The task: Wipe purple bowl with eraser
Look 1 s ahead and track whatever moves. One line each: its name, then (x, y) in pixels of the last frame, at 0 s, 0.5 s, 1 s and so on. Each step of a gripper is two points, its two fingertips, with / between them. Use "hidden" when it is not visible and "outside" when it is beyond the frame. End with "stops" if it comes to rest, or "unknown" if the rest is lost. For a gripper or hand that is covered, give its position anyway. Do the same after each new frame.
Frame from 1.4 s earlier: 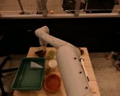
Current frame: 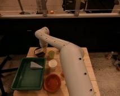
robot's right gripper: (44, 51)/(44, 51) (43, 51)/(43, 50) (47, 50)/(46, 50)

